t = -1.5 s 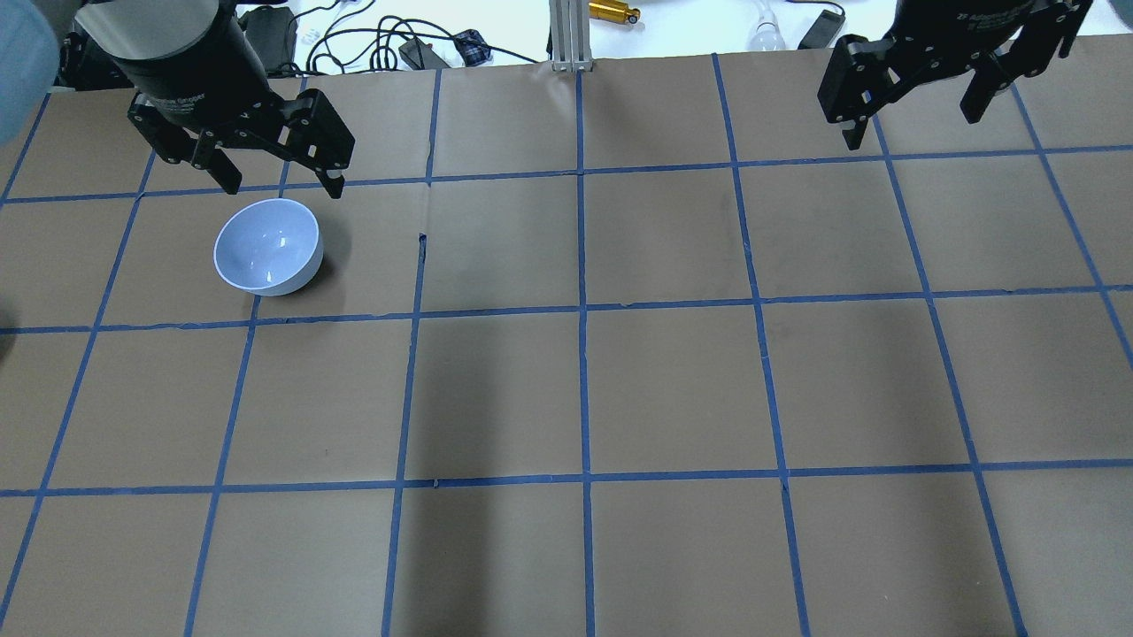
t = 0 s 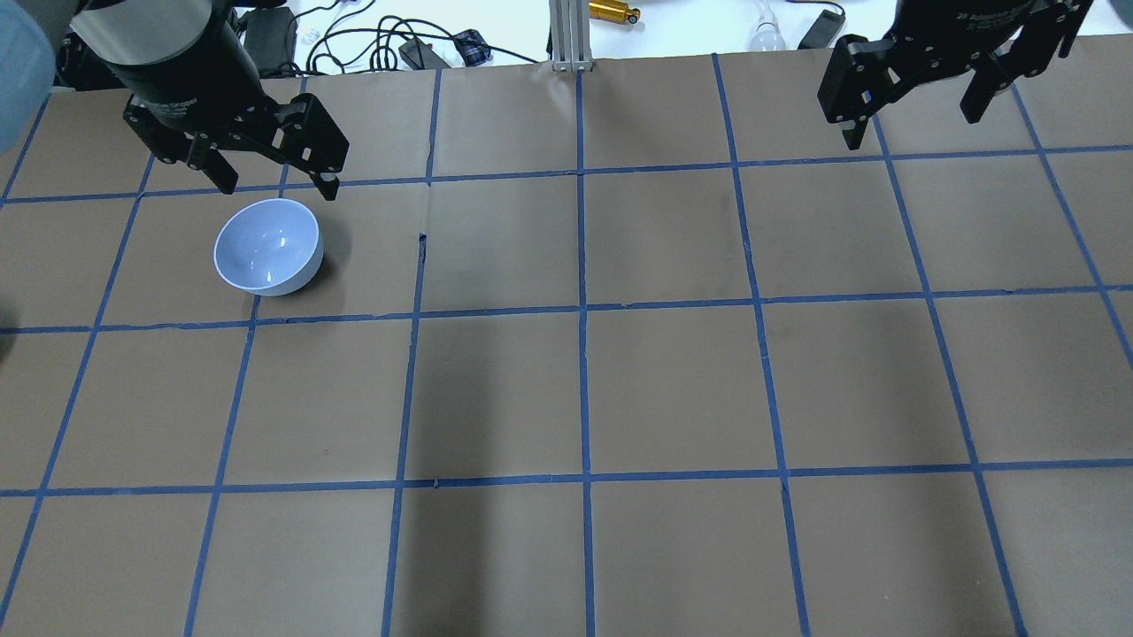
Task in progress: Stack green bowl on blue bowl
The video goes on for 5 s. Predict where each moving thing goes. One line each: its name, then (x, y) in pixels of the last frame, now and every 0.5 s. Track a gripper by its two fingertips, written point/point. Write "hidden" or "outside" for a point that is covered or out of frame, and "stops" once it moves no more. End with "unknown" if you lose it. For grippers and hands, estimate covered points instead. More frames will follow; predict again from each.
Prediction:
robot's left gripper: (237, 189)/(329, 195) (235, 188)/(326, 194) (207, 184)/(295, 195) (113, 202)/(189, 219) (16, 240)/(74, 263) outside outside outside outside outside outside

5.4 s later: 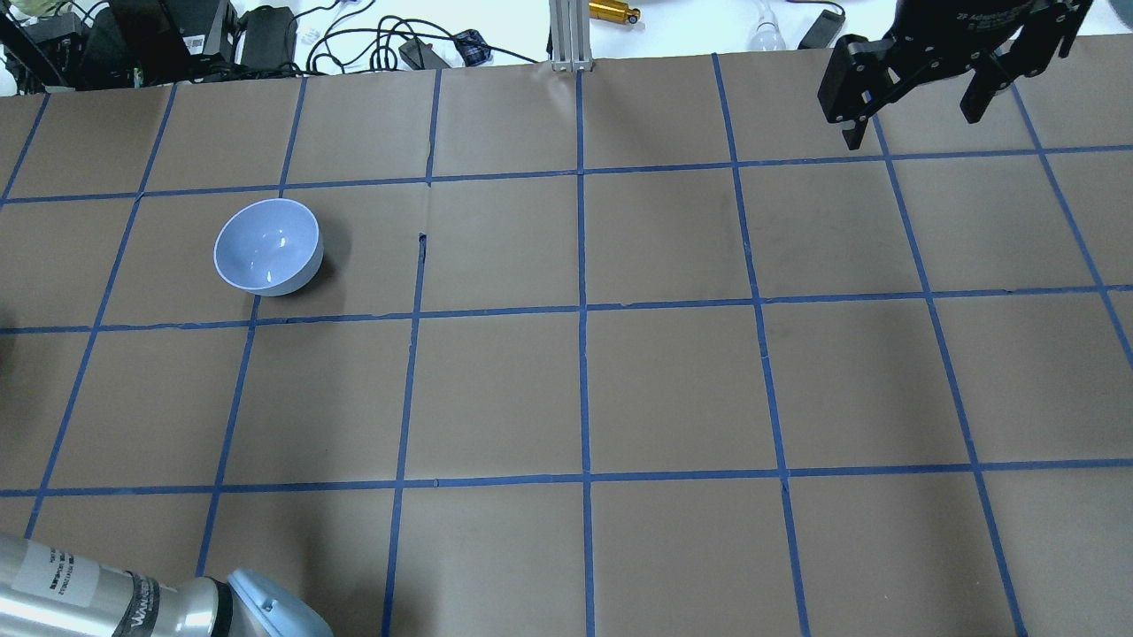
green bowl: hidden hidden hidden hidden hidden hidden hidden (22, 205) (143, 170) (211, 189) (244, 205)
robot's left gripper: outside outside outside outside outside outside outside outside (126, 222)/(125, 226) (212, 240)/(212, 244) (233, 262)/(232, 265)

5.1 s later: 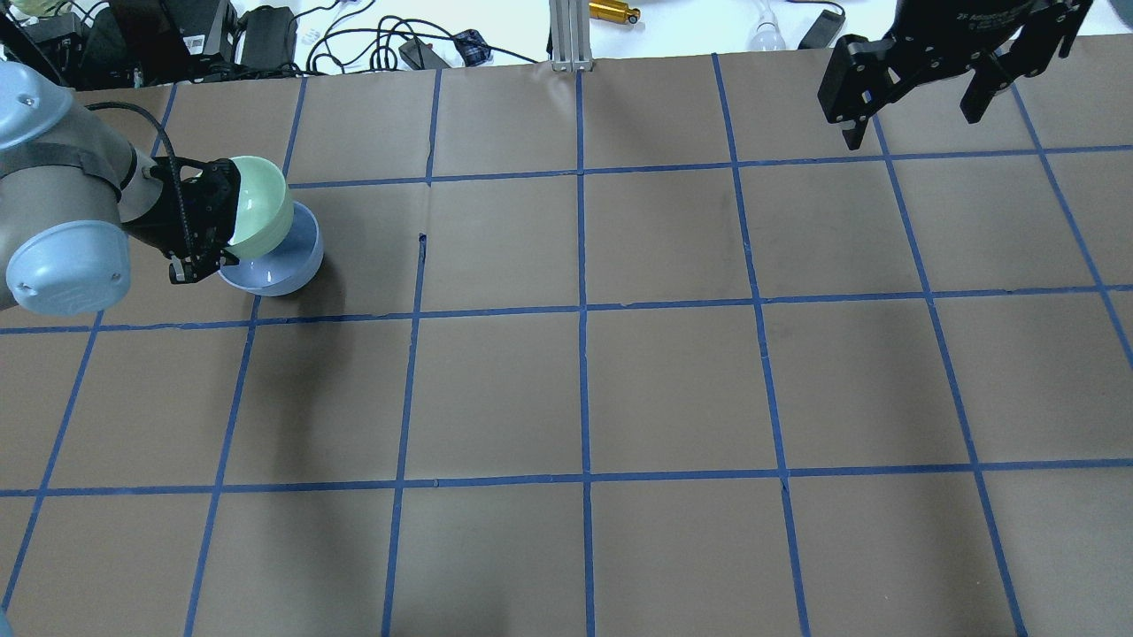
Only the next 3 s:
green bowl: (246, 207) (252, 217) (263, 238) stops
robot's left gripper: (234, 263)/(234, 267) (241, 271)/(241, 275) (244, 253)/(238, 292) (247, 184)/(249, 247) (270, 158)/(297, 215) (286, 180)/(345, 220) (259, 224)/(344, 228)

